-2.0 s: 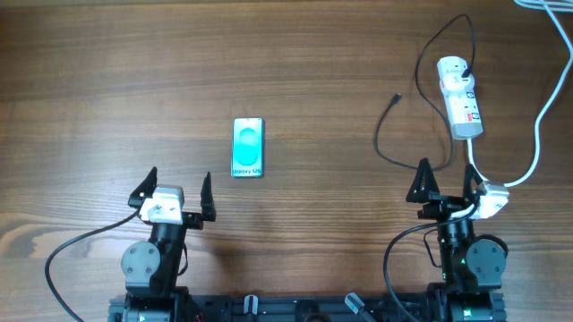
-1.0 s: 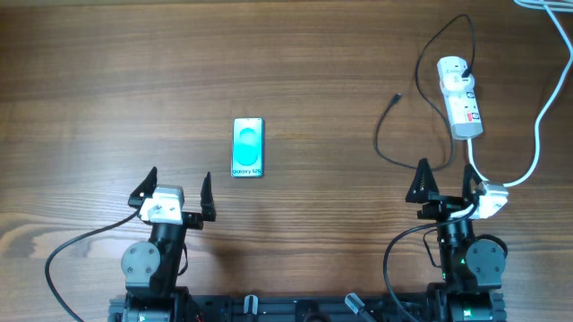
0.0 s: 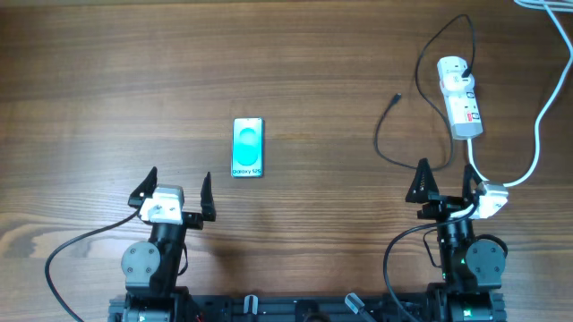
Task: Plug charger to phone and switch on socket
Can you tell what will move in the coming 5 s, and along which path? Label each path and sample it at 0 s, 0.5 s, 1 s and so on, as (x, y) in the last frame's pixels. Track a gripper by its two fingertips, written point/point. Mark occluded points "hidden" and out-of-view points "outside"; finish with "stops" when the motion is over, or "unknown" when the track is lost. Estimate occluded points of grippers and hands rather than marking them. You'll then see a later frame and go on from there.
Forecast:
robot's left gripper: (157, 168)/(206, 173) (157, 167)/(205, 171) (146, 150)/(199, 156) (147, 80)/(202, 83) (191, 82)/(244, 82) (210, 106)/(256, 107) (223, 145)/(264, 146) (227, 155)/(266, 155) (226, 149)/(265, 148) (228, 149)/(267, 149) (235, 151)/(263, 152)

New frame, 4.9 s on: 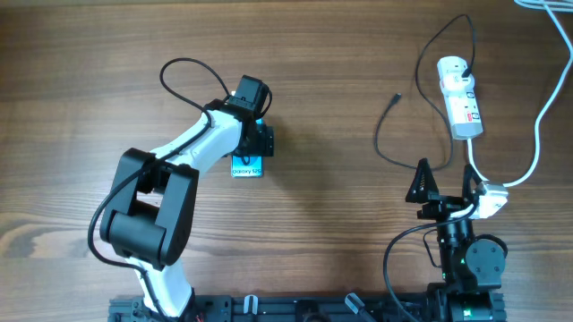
phone with turquoise screen: (247, 147) (250, 156) (256, 154) (265, 145) (273, 138) (276, 125) (275, 121) (258, 108) (247, 98) (261, 101) (298, 111)
robot's left gripper: (233, 151)/(265, 151) (239, 154)/(261, 154) (247, 149)/(270, 148) (257, 149)/(281, 145) (261, 141)/(279, 124) (269, 134)/(282, 112) (269, 132)/(282, 110) (251, 112)/(267, 96) (237, 105)/(255, 89) (259, 108)/(273, 87) (291, 117)/(307, 97)
robot's right gripper: (423, 160)/(466, 165) (423, 160)/(466, 165) (423, 160)/(466, 165) (423, 160)/(466, 165) (423, 160)/(466, 165) (423, 160)/(466, 165) (423, 160)/(465, 165) (389, 173)/(394, 180) (377, 159)/(405, 159) (310, 134)/(333, 121) (304, 123)/(329, 118)

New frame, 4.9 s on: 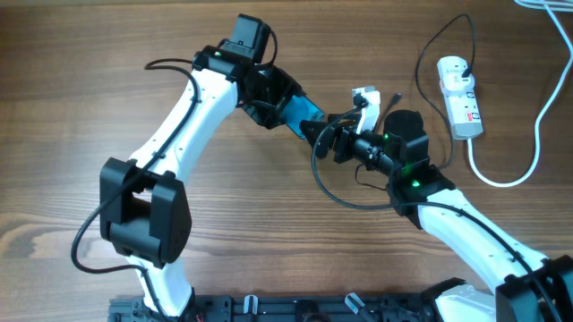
phone with turquoise screen: (295, 111) (310, 111) (317, 114) (322, 116) (322, 116) (311, 125) (300, 136) (293, 127) stops
robot's left gripper: (285, 117)/(301, 97) (302, 117)/(317, 96) (318, 124)/(334, 103) (319, 125)/(336, 104) (318, 124)/(335, 103) (290, 110)/(308, 83) (145, 103)/(155, 60) (116, 143)/(124, 95) (216, 129)/(234, 103) (274, 129)/(287, 104) (283, 128)/(291, 112)
robot's right gripper: (302, 124)/(329, 117) (310, 118)/(329, 118) (315, 116)/(329, 117) (320, 116)/(327, 116) (323, 116)/(325, 116) (318, 121)/(319, 122) (305, 137)/(305, 138) (298, 114)/(298, 115) (298, 128)/(298, 129) stops

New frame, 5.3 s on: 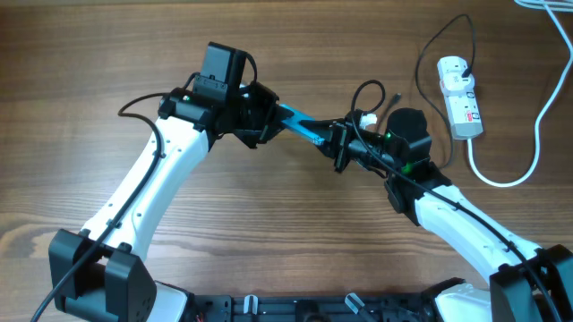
phone with turquoise screen: (295, 123) (288, 119) (279, 120) stops
black charger cable: (427, 99) (427, 99) (427, 99) (427, 99) (427, 99) (427, 100) (426, 103) (425, 106) (424, 109) stops
robot's left gripper: (288, 122)/(291, 116) (287, 117)/(288, 116) (242, 96)/(243, 95) (276, 110)/(276, 109) stops
robot's right gripper: (301, 126)/(301, 127) (300, 125)/(299, 133) (308, 133)/(314, 151) (338, 151)/(357, 162) (385, 151)/(410, 167) (393, 109)/(412, 123) (386, 100)/(396, 107) (374, 116)/(374, 116) (373, 142)/(373, 142) (366, 147)/(368, 147) (360, 143)/(371, 143)

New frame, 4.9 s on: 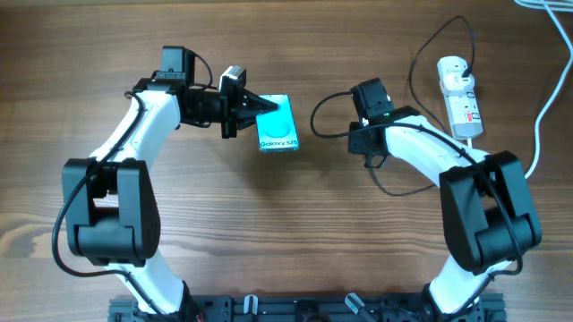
phone with turquoise screen: (277, 123) (277, 123) (277, 123) (278, 120) (278, 95) (285, 90) stops
black charger cable: (423, 113) (419, 112) (421, 114) (422, 120) (397, 128) (378, 129) (375, 124) stops
robot's left gripper: (276, 110)/(276, 109) (276, 111)/(276, 110) (276, 111)/(276, 110) (276, 106)/(276, 106) (276, 74)/(276, 73) (286, 73)/(286, 73) (286, 74)/(286, 73) (286, 73)/(286, 73) (287, 74)/(287, 73) (288, 74)/(288, 74) (292, 76)/(292, 76)
robot's right gripper: (360, 144)/(374, 144) (358, 140)/(359, 140) (372, 143)/(373, 144) (372, 147)/(372, 147) (322, 166)/(322, 166) (291, 168)/(291, 167) (284, 153)/(284, 153) (289, 147)/(289, 147) stops

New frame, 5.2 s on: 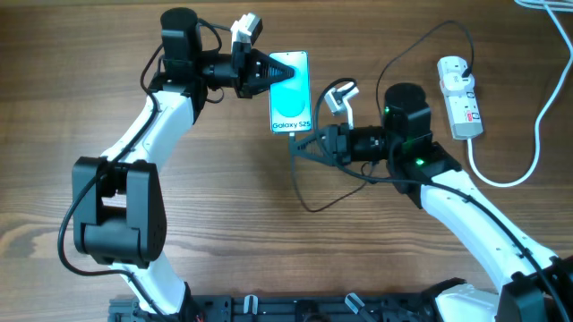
phone with turquoise screen: (290, 92) (290, 92) (251, 71) (215, 62) (208, 61) (231, 68) (261, 76) (275, 80) (277, 80) (275, 78) (269, 76)
black charger cable: (378, 123) (385, 111) (394, 122) (408, 127) (412, 129) (399, 126) (383, 123) (376, 120) stops
robot's left gripper: (293, 75)/(293, 75) (293, 76)/(293, 75) (270, 61)/(270, 61) (204, 44)/(203, 44) (204, 45)/(204, 44) (205, 45)/(205, 44) (258, 56)/(258, 56) (278, 63)/(277, 62) (279, 62)/(279, 62) (275, 61)/(275, 61) (269, 59)/(269, 58)
robot's right gripper: (293, 148)/(293, 148) (305, 138)/(305, 138) (304, 163)/(304, 163) (345, 169)/(346, 169) (344, 175)/(348, 175) (336, 178)/(336, 178) (290, 167)/(290, 167) (282, 146)/(282, 146) (282, 135)/(282, 135) stops

